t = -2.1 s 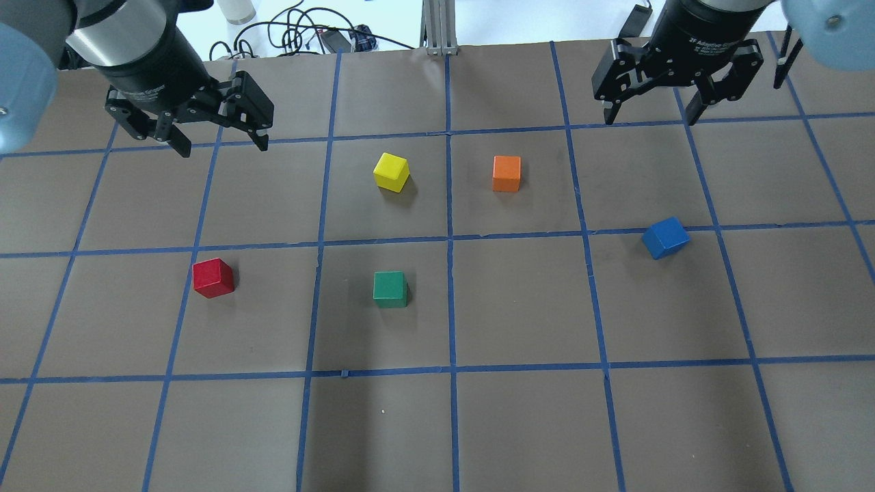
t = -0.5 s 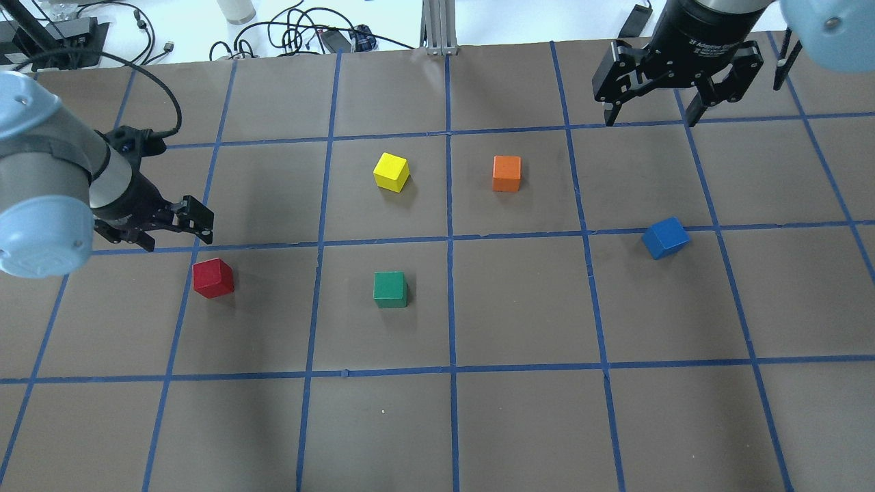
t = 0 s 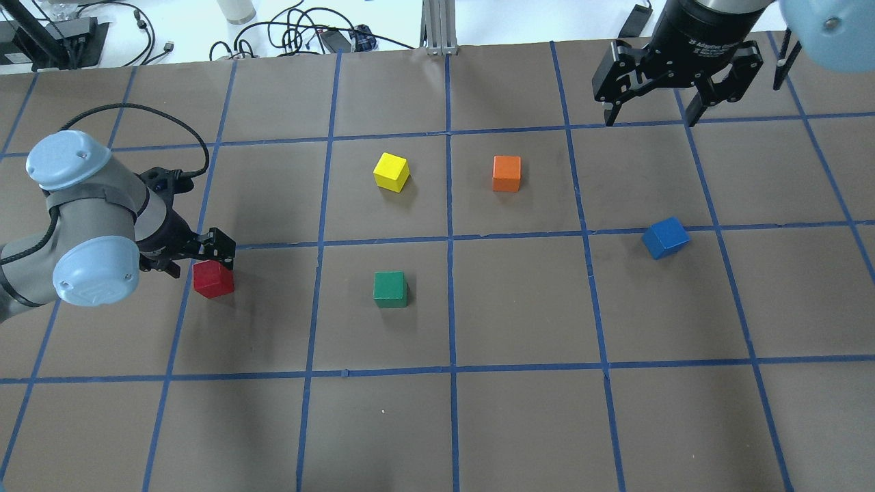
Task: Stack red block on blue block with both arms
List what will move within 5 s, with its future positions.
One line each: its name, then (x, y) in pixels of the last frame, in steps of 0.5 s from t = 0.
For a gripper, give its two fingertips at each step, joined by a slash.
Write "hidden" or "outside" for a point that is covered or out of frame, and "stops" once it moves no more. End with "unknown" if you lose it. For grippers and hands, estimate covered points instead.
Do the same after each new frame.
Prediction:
red block: (213, 277) (213, 277) (206, 276) (216, 223) (385, 196) (465, 226) (503, 252) (514, 267) stops
robot's left gripper: (181, 273)/(230, 265) (190, 279)/(235, 271) (194, 279)/(222, 275) (213, 213)/(243, 211) (368, 187)/(399, 183) (474, 238)/(504, 233) (500, 268)/(529, 263) (488, 265)/(534, 257) (437, 224)/(489, 214) (327, 178)/(382, 167) (248, 157)/(310, 145)
robot's right gripper: (612, 120)/(686, 121) (612, 121)/(686, 122) (612, 121)/(686, 122) (612, 121)/(686, 122) (617, 122)/(691, 123) (618, 124)/(693, 124) (619, 123)/(693, 123) (618, 122)/(693, 123) (609, 136)/(683, 137) (546, 185)/(613, 185) (517, 248)/(573, 248)

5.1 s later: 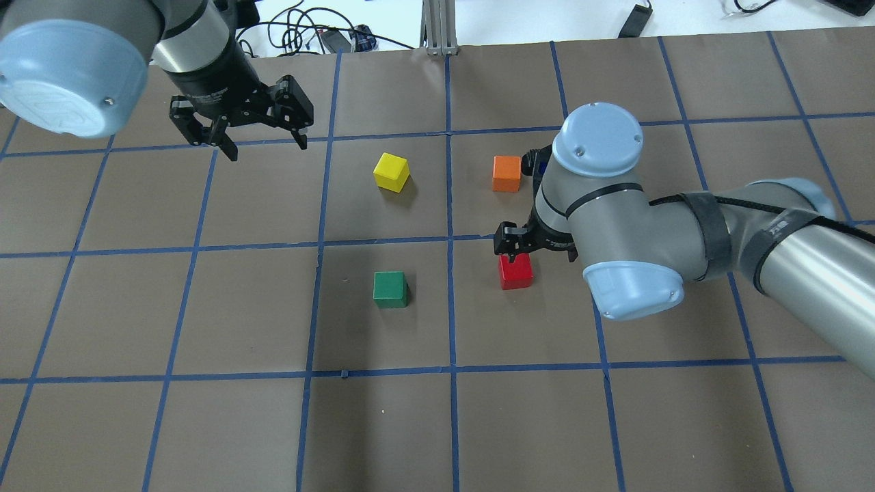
red block: (515, 269) (515, 269) (515, 269) (528, 259) (584, 235) (659, 216) (692, 221) (686, 224) (680, 226) stops
robot's left gripper: (241, 156)/(304, 144) (219, 159)/(284, 149) (220, 162)/(284, 151) (219, 161)/(283, 150) (220, 161)/(284, 151) stops
robot's right gripper: (516, 253)/(571, 253) (501, 261)/(553, 261) (493, 265)/(540, 265) (513, 262)/(542, 261) (578, 226)/(611, 223) (654, 215)/(684, 205) (677, 224)/(705, 212) (670, 232)/(697, 221) (665, 232)/(691, 221) stops

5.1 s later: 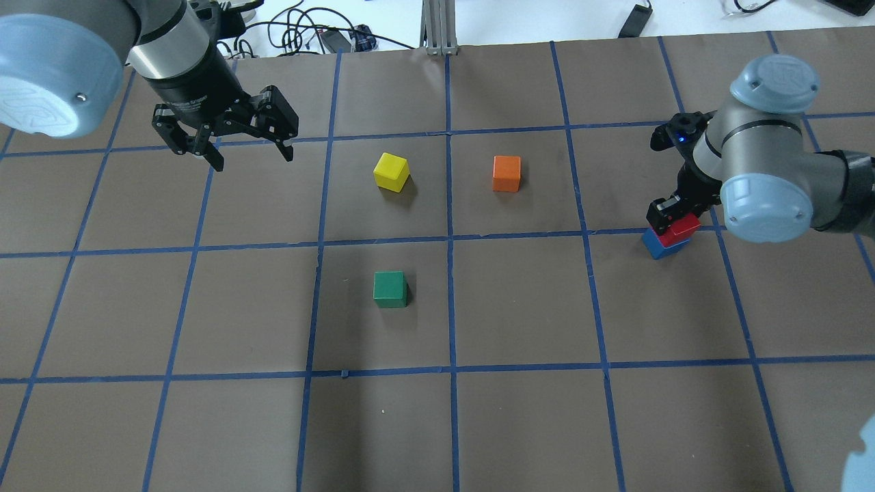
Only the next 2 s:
robot's left gripper: (225, 166)/(289, 156) (226, 166)/(289, 156) (225, 165)/(288, 155) (227, 163)/(291, 154) (239, 154)/(304, 146)
robot's right gripper: (661, 229)/(690, 217) (662, 223)/(708, 204) (658, 177)/(717, 165) (623, 141)/(692, 135) (623, 133)/(696, 132)

